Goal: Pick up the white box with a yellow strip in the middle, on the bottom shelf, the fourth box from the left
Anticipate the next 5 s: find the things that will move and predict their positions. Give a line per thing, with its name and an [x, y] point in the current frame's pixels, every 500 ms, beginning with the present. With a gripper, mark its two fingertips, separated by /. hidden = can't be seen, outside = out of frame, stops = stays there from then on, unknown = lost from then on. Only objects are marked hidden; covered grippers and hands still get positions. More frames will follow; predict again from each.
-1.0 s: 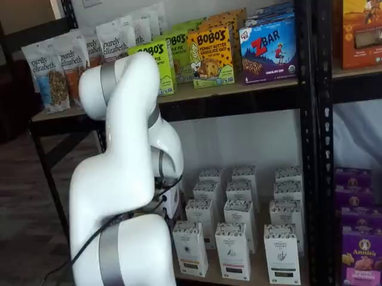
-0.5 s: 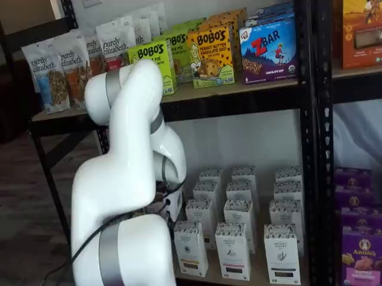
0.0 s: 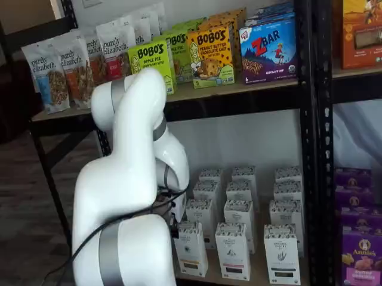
white box with yellow strip: [190, 249] [190, 249] [190, 249] [190, 249] [190, 249] [190, 249] [190, 249] [190, 249] [189, 251] [187, 255] [184, 259]
gripper: [175, 231]/[181, 213] [181, 231]/[187, 213] [186, 233]/[191, 215] [187, 235]/[192, 218] [187, 237]/[192, 219] [188, 236]/[193, 222] [188, 236]/[192, 223] [189, 235]/[192, 225] [189, 236]/[192, 226] [186, 240]/[189, 230] [182, 246]/[186, 236]

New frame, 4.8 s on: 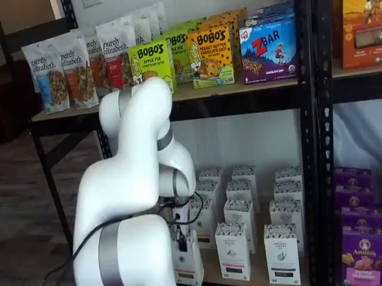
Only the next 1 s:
white box with yellow strip: [186, 257] [183, 261] [180, 264]
gripper: [184, 243]/[187, 233] [179, 249]/[183, 238] [176, 249]/[179, 238]

